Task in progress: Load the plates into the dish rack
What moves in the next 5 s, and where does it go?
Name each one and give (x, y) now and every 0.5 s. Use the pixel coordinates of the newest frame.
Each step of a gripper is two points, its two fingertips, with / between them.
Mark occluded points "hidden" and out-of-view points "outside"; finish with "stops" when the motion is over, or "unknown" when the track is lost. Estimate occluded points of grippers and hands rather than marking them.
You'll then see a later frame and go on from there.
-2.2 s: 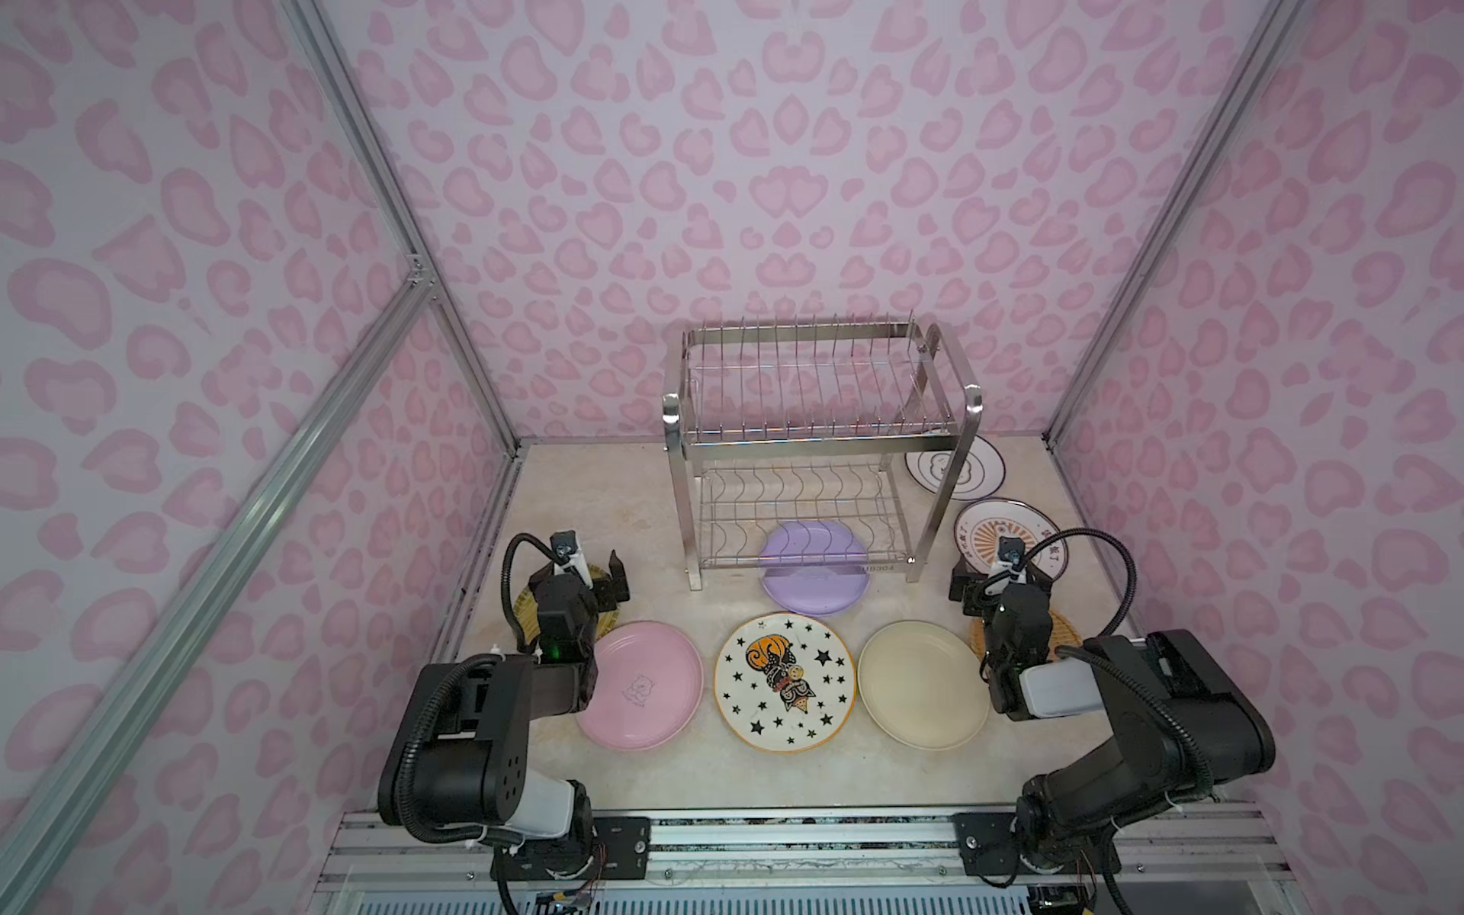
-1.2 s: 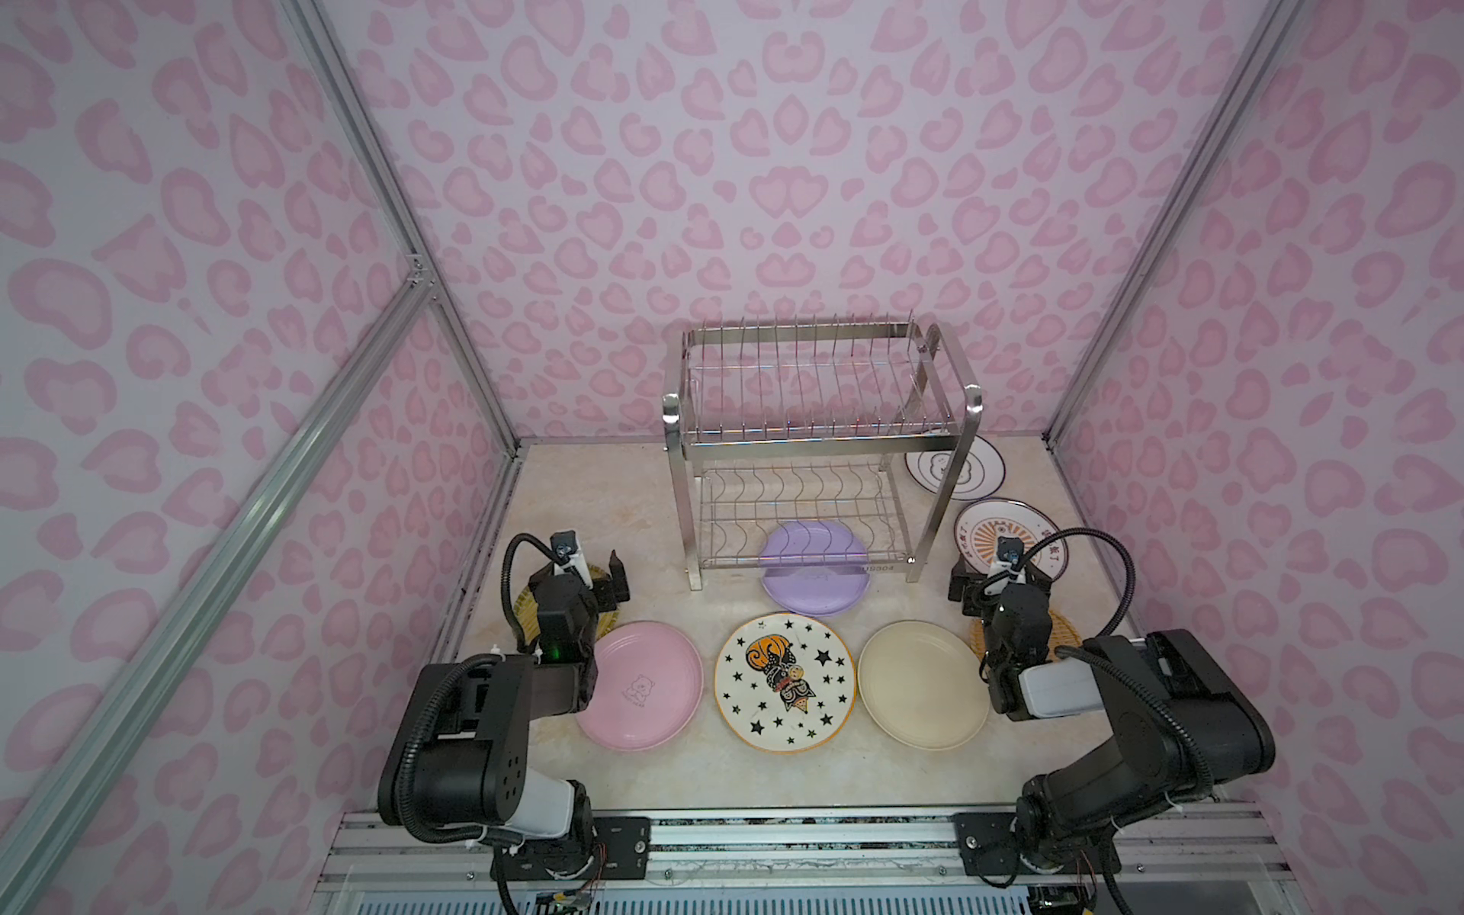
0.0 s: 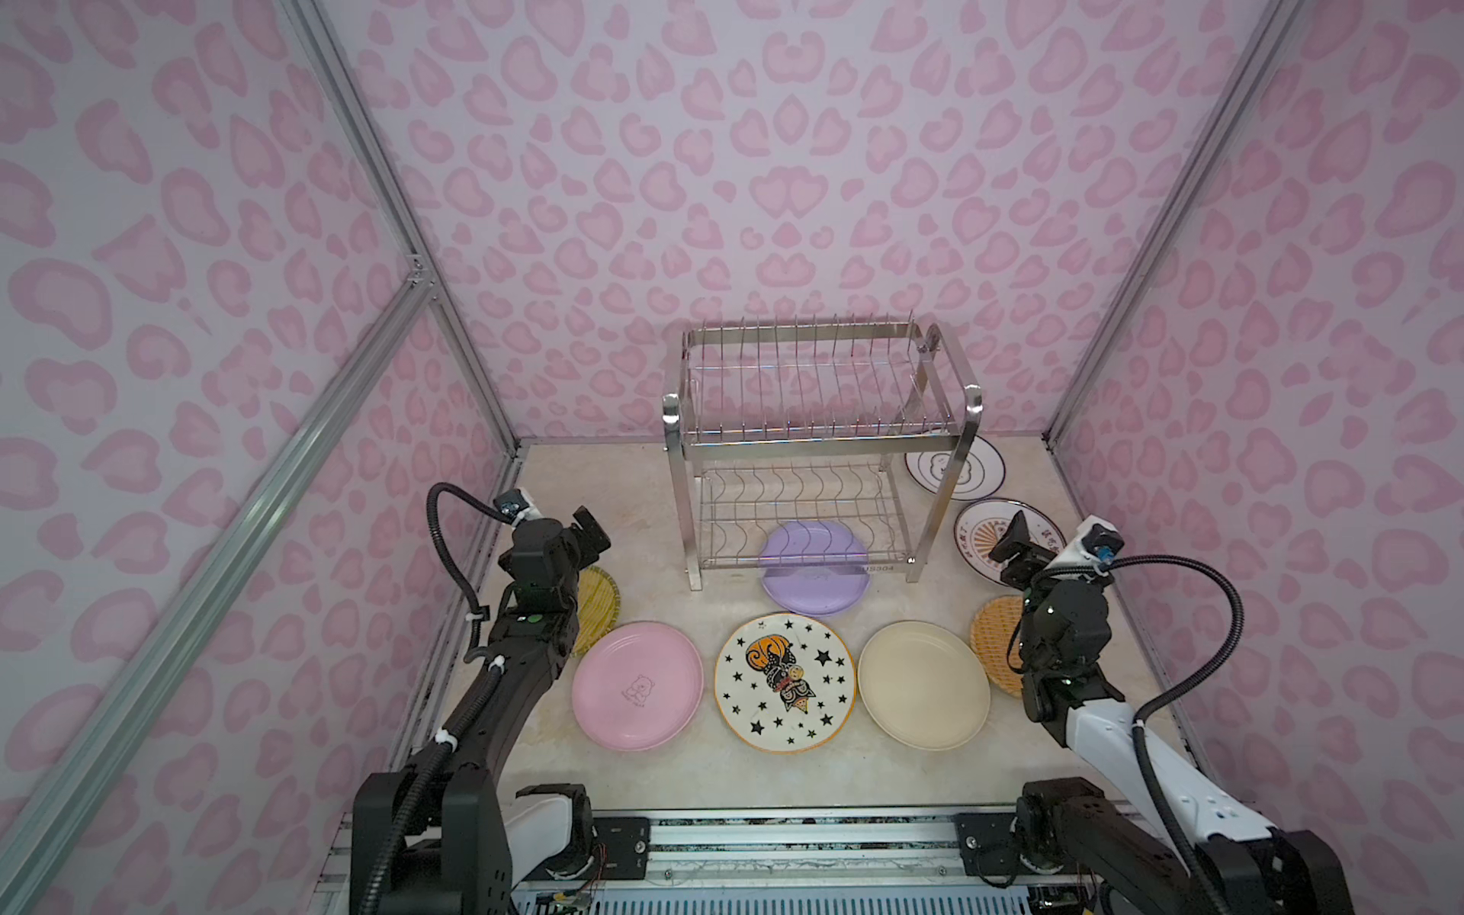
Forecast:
yellow woven plate: (565, 608) (565, 608) (565, 608) (565, 608) (565, 608) (565, 608) (553, 602) (547, 576) (631, 564) (704, 565) (735, 565)
robot's left gripper: (532, 538)/(585, 510) (531, 628)/(570, 580) (535, 696)/(544, 640) (549, 685)/(552, 638) (552, 665)/(551, 630) (552, 654)/(551, 635) (546, 643)/(546, 640) (512, 608)/(513, 604) (597, 585)/(599, 583) (693, 592)/(695, 590) (722, 579)/(724, 578)
robot's right gripper: (1018, 516)/(1080, 543) (1025, 541)/(1066, 575) (924, 580)/(972, 592) (861, 598)/(910, 591) (854, 601)/(901, 592) (856, 600)/(902, 591) (855, 602)/(901, 593) (844, 600)/(886, 587) (856, 599)/(882, 586) (827, 601)/(844, 589) (822, 585)/(833, 582)

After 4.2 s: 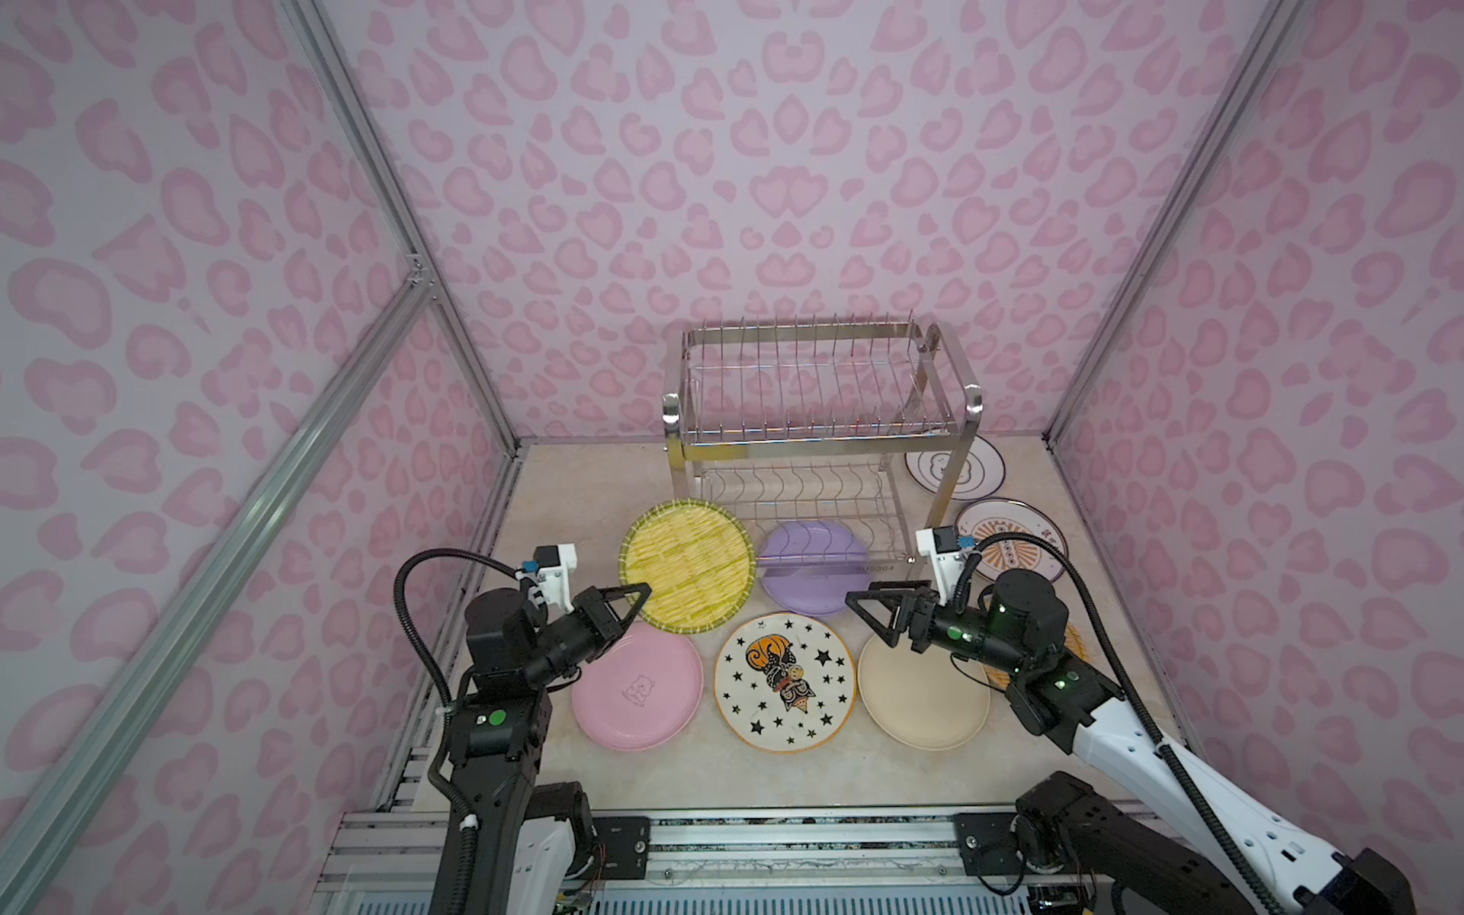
yellow woven plate: (686, 565) (717, 565) (747, 565) (779, 562) (819, 548) (860, 533) (909, 499) (967, 342) (964, 318) (952, 327) (926, 343)
robot's left gripper: (645, 590)/(646, 588) (714, 586)/(716, 584) (726, 580)/(728, 579) (730, 583)/(731, 582) (731, 581)/(736, 579) (719, 569)/(739, 562) (686, 560)/(718, 565) (672, 580)/(712, 586) (674, 591)/(715, 594) stops
robot's right gripper: (848, 597)/(869, 588) (822, 592)/(837, 585) (820, 579)/(830, 577) (824, 567)/(826, 566) (836, 570)/(838, 570) (870, 568)/(871, 568) (973, 520)/(975, 520) (1038, 360)/(1041, 361) (1006, 316)/(1012, 316) (986, 328)/(991, 328) (962, 341)/(967, 340)

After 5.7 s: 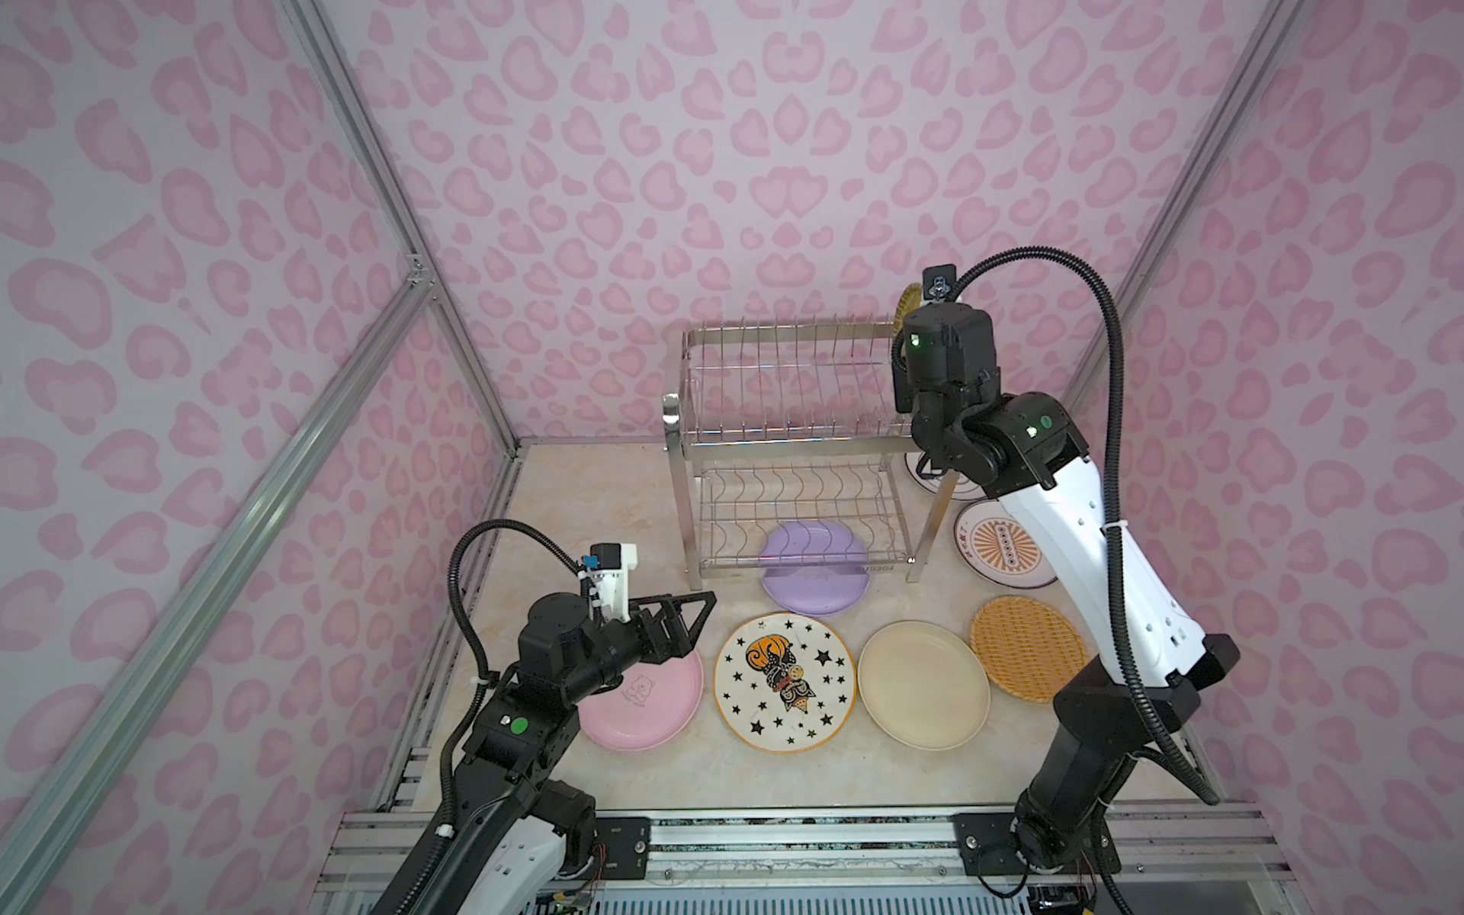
robot's left gripper: (674, 598)/(714, 598) (674, 598)/(714, 597) (675, 596)/(714, 595) (675, 589)/(711, 595) (673, 588)/(710, 594) (667, 587)/(707, 587) (636, 604)/(682, 590) (579, 673)/(613, 626) (567, 718)/(594, 660) (580, 729)/(596, 694) (586, 733)/(598, 707)
robot's right gripper: (945, 347)/(950, 347) (959, 326)/(964, 325) (948, 342)/(953, 341) (937, 350)/(942, 349) (926, 355)/(951, 355) (933, 326)/(1003, 328) (935, 357)/(1020, 358) (916, 451)/(987, 446) (910, 494)/(976, 486) (870, 531)/(926, 521) (821, 585)/(863, 576)

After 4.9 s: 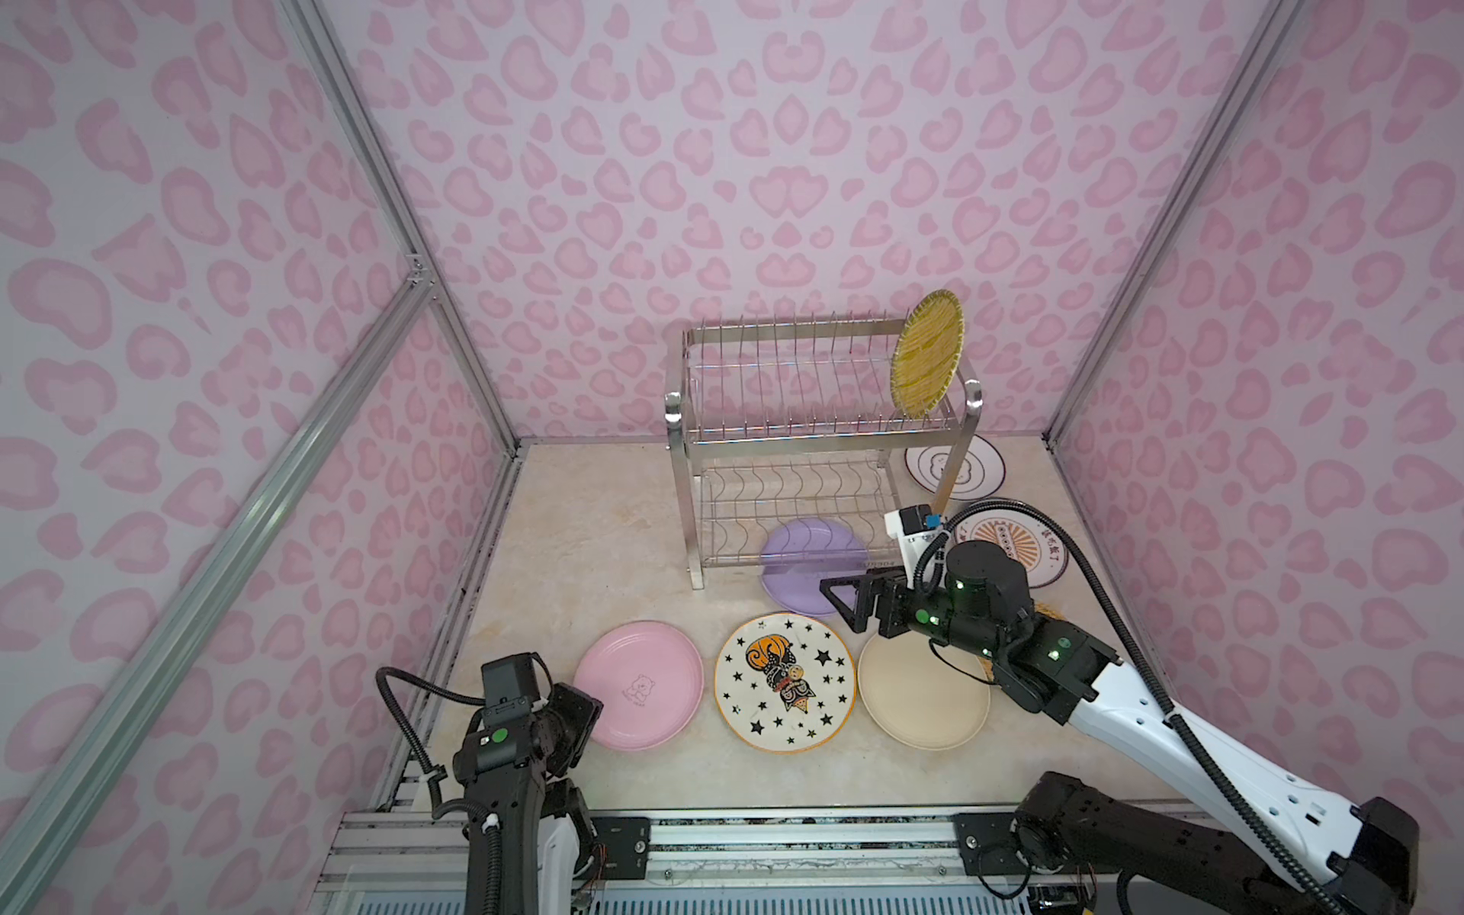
pink plate: (638, 684) (637, 682) (626, 660) (634, 604) (710, 602) (787, 599) (795, 595) (804, 591) (823, 581) (888, 488) (914, 356)
robot's left gripper: (586, 732)/(599, 703) (590, 730)/(597, 715) (593, 720)/(595, 716) (594, 655)/(596, 652) (688, 636)/(691, 635) (728, 616)/(731, 615) (731, 611)/(734, 610) (725, 609)/(745, 603) (707, 601)/(747, 592) (684, 598)/(728, 590) (686, 608)/(731, 598)
robot's right gripper: (823, 583)/(866, 574) (819, 585)/(861, 577) (815, 586)/(857, 579) (839, 569)/(879, 566) (859, 584)/(889, 579) (845, 601)/(861, 597) (856, 598)/(859, 598) (860, 599)/(863, 599) (894, 583)/(897, 583) (977, 510)/(980, 510) (1011, 341)/(1015, 341)

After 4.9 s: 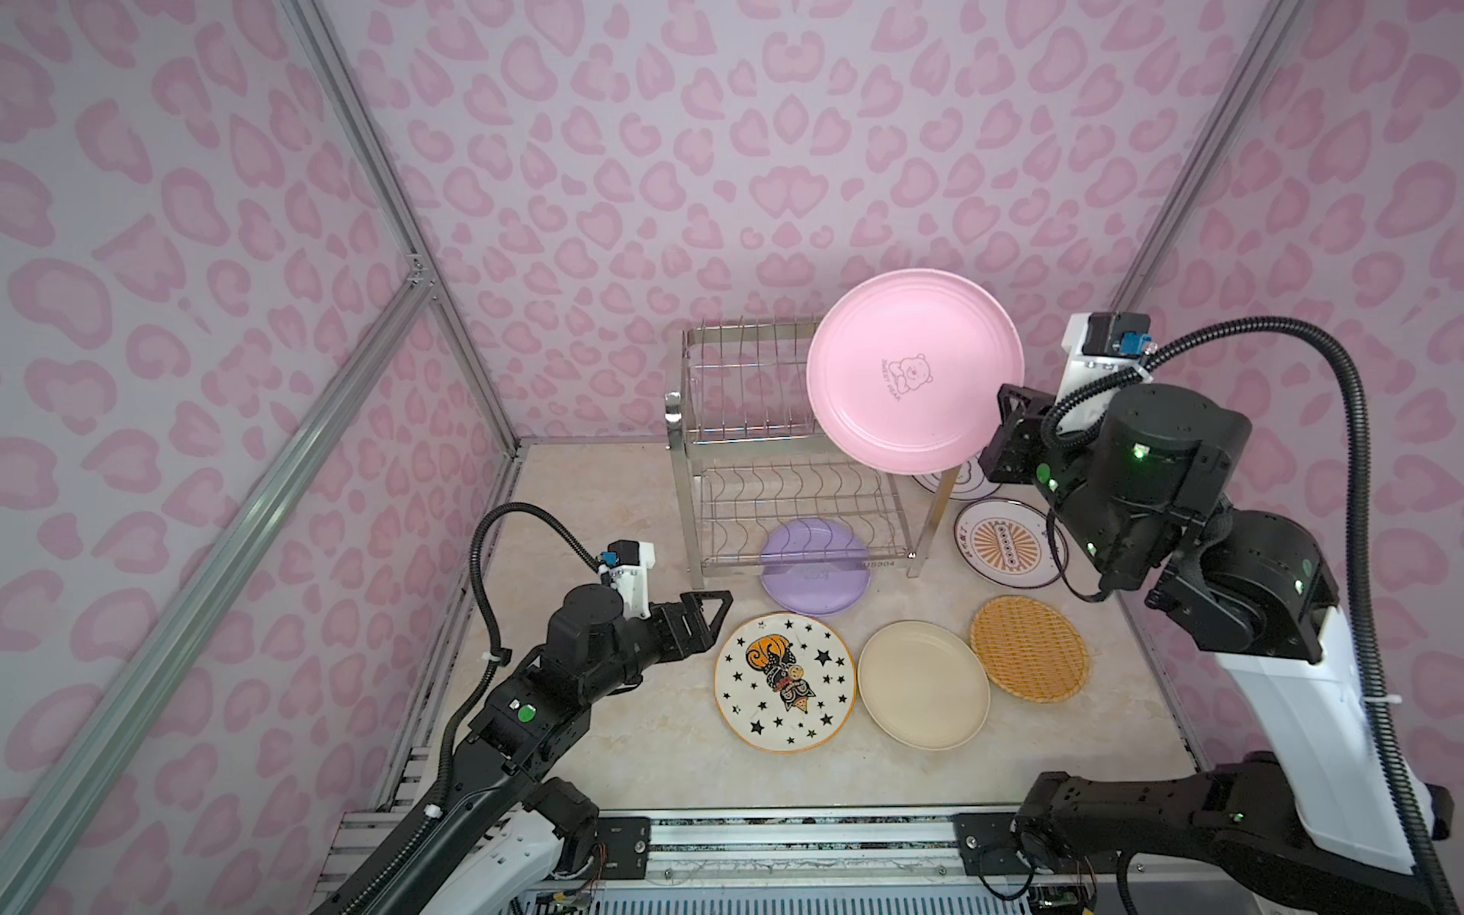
pink plate: (915, 371) (911, 316) (917, 287) (926, 299) (917, 312) (916, 320) (908, 327) stops
robot's left gripper: (686, 607)/(730, 597) (689, 615)/(733, 603) (689, 632)/(732, 617) (682, 644)/(725, 628) (677, 647)/(719, 630) stops
robot's right gripper: (1007, 389)/(1010, 389) (1010, 314)/(1014, 314) (979, 288)/(982, 288) (973, 296)/(976, 297) (949, 310)/(952, 310) (958, 316)/(961, 316) (951, 321)/(954, 321) (946, 328)/(949, 328) (970, 328)/(973, 328) (958, 332)/(961, 332) (935, 338)/(942, 337)

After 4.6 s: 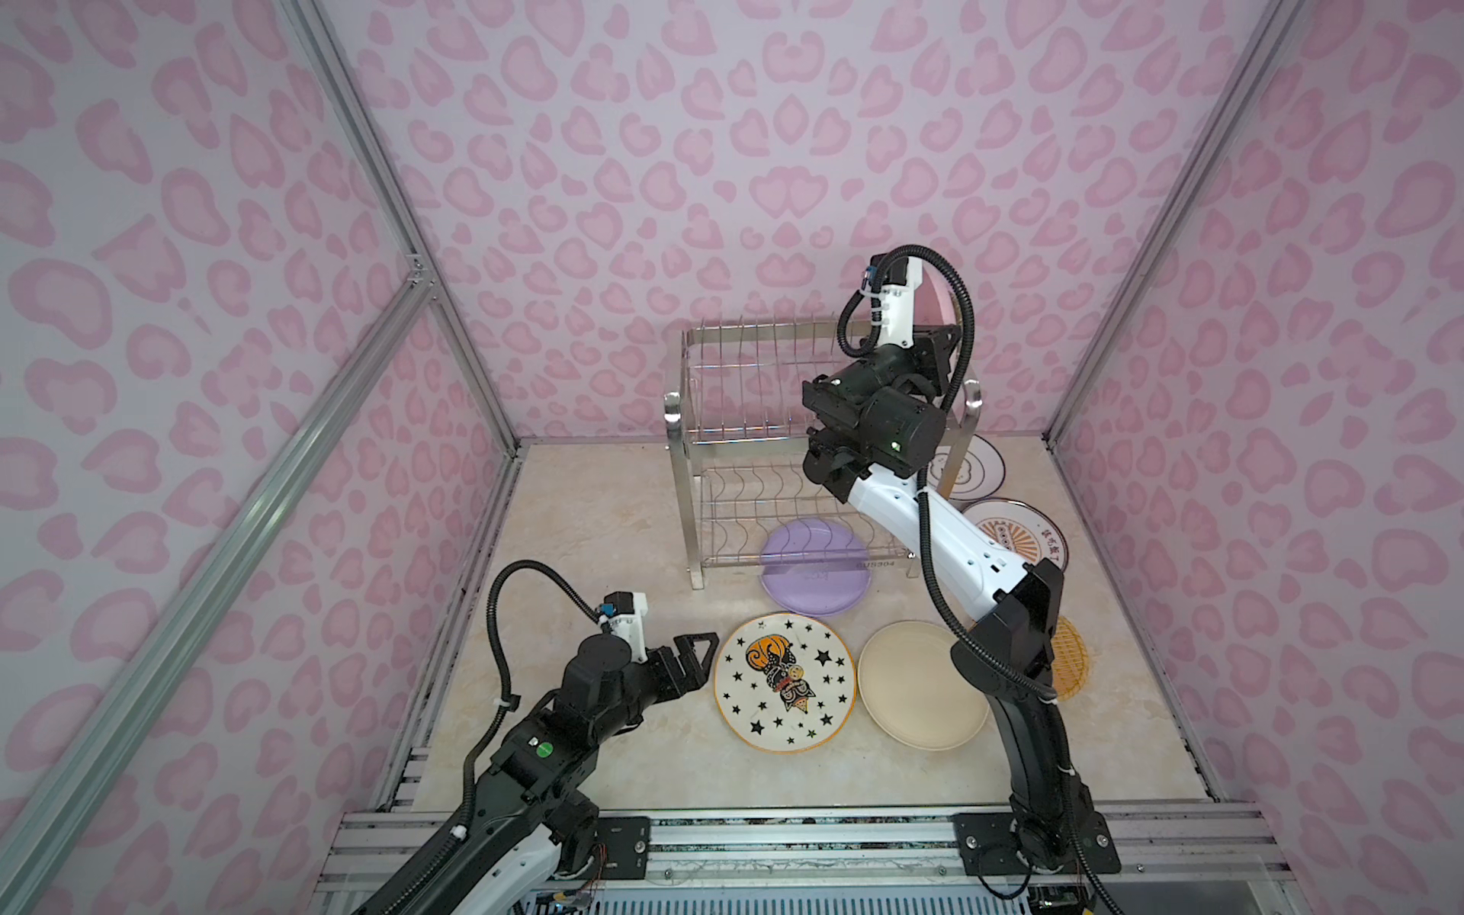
robot's left gripper: (673, 651)/(716, 638) (668, 650)/(711, 639) (666, 652)/(710, 640) (667, 651)/(711, 638) (674, 623)/(720, 615) (689, 596)/(736, 591) (686, 594)/(732, 586) (702, 568)/(748, 567) (803, 441)/(860, 453) (884, 378)/(939, 390) (917, 365)/(958, 376)
robot's right gripper: (953, 331)/(956, 331) (937, 340)/(944, 340) (924, 344)/(972, 344) (908, 339)/(971, 342) (920, 337)/(1013, 339) (1017, 322)/(1135, 338) (1157, 321)/(1302, 347) (1037, 383)/(1136, 393) (1060, 427)/(1137, 460) (1031, 492)/(1099, 524) (1003, 520)/(1065, 548)

